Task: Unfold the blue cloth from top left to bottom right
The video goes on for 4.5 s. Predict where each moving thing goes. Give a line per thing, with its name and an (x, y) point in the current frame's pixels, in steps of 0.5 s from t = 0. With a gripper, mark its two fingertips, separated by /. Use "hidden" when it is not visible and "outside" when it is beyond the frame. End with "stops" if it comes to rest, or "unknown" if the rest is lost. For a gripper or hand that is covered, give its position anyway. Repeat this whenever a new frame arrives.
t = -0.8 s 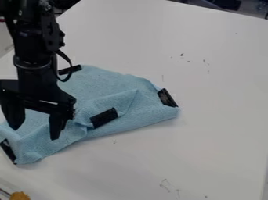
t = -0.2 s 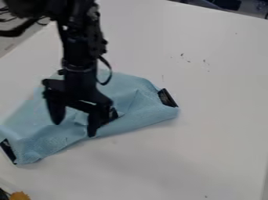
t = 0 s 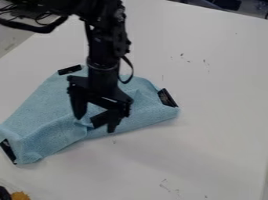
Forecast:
blue cloth: (86, 110) (86, 110) (86, 110) (85, 110) (85, 110) (85, 113) (84, 122) (84, 132) (86, 138) (88, 141)
black robot gripper: (79, 119)/(111, 132) (83, 113)/(112, 124) (86, 108)/(111, 117) (87, 104)/(106, 111) (87, 99)/(101, 105) (88, 102)/(97, 105) (86, 133)/(99, 134) (84, 164)/(102, 162) (75, 163)/(107, 165) (67, 157)/(112, 162)

